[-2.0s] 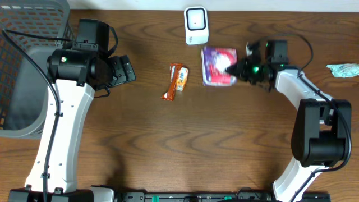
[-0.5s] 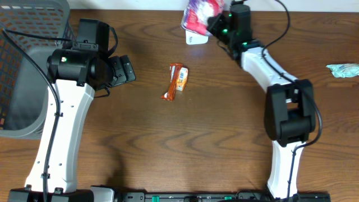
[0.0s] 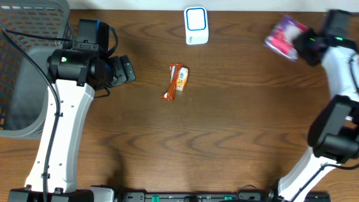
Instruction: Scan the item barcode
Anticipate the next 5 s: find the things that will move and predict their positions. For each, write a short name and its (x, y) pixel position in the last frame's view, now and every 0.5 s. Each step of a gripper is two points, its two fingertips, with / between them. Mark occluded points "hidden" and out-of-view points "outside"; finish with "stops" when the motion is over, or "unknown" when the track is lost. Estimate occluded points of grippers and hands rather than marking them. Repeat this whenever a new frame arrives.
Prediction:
pink and purple pack: (287, 38) (330, 69) (346, 80) (342, 78) (338, 75) stops
teal packet: hidden (344, 70) (343, 67) (342, 61) (340, 56) (340, 53) hidden (340, 53) stops
right gripper: (292, 41)/(294, 45) outside outside outside (333, 73)/(335, 79) outside (291, 30)/(307, 58) (229, 48)/(246, 63) (193, 61)/(206, 68) (180, 70)/(191, 75) (176, 77)/(188, 80)

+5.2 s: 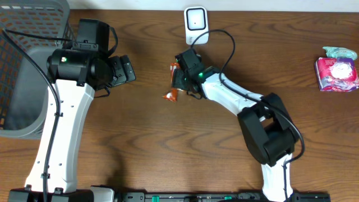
small orange packet: (182, 80) (202, 82) (202, 82) (202, 82) hidden hidden hidden (222, 82) (224, 82) (228, 83) (230, 84)
red-orange snack bar: (173, 82) (187, 79) stops
right gripper: (176, 79)/(187, 82) (194, 77)/(207, 79) (196, 76)/(209, 78) (193, 80)/(206, 80) (191, 82)/(203, 82) (195, 82)/(206, 82) (207, 80)/(215, 82) (220, 78)/(225, 82) (224, 77)/(228, 81) (227, 77)/(231, 81) (229, 77)/(232, 80)

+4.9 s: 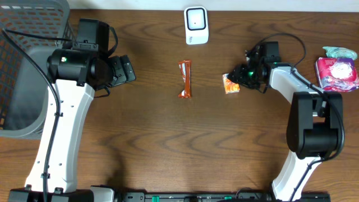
small orange packet: (231, 84) (228, 81) (226, 76) (223, 70) (209, 51) hidden hidden hidden (307, 54) (307, 60) (307, 61)
right gripper: (228, 76)/(232, 80) (228, 75)/(231, 78) (225, 69)/(229, 73) (222, 64)/(226, 68) (207, 39)/(211, 43) (194, 13)/(201, 14) (194, 14)/(202, 14) (220, 19)/(228, 20) (287, 42)/(295, 43) (304, 52)/(312, 54) (293, 51)/(315, 53)

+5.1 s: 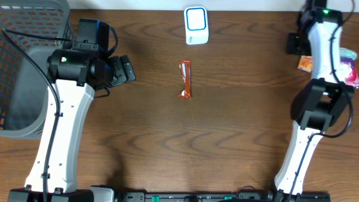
red-orange snack bar: (185, 79) (185, 79) (185, 79) (185, 79) (185, 79) (185, 79) (188, 79) (177, 81) (176, 82) (175, 84) (179, 84)
right gripper: (290, 50)/(315, 53) (225, 52)/(259, 52) (177, 65)/(211, 63) (177, 74)/(210, 72) (179, 75)/(204, 74) (183, 76)/(196, 75) (188, 81)/(193, 81) (178, 87)/(181, 86) (178, 89)/(181, 88) (177, 90)/(180, 90) (181, 90)/(185, 89)

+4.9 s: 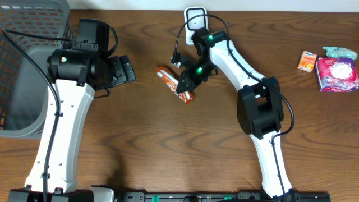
red-orange snack bar: (175, 85) (197, 80) (199, 81) (195, 83) (190, 87) (190, 89) (190, 90) (190, 90) (190, 91) (190, 91) (186, 95)
right gripper: (177, 91)/(180, 91) (198, 85)/(203, 84) (198, 82)/(203, 81) (192, 86)/(198, 85) (185, 89)/(197, 86) (179, 87)/(205, 82) (183, 86)/(211, 84) (184, 82)/(204, 85) (186, 86)/(198, 88) (191, 91)/(194, 93) (185, 93)/(187, 95)

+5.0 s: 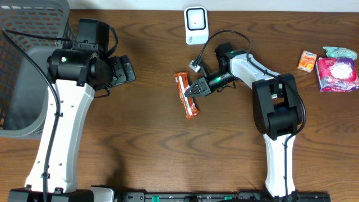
red-orange snack bar: (186, 95) (206, 86) (223, 82) (219, 89) (218, 88) (217, 87) (214, 79) (207, 54) (201, 29) (262, 34) (308, 61)
right gripper: (185, 93)/(187, 95) (205, 81)/(209, 82) (213, 89)/(219, 86) (192, 98)/(198, 98) (200, 93)/(206, 93) (208, 88)/(214, 88) (211, 78)/(217, 79) (205, 56)/(210, 56) (198, 34)/(203, 34) (256, 38)/(263, 39) (302, 59)/(309, 59)

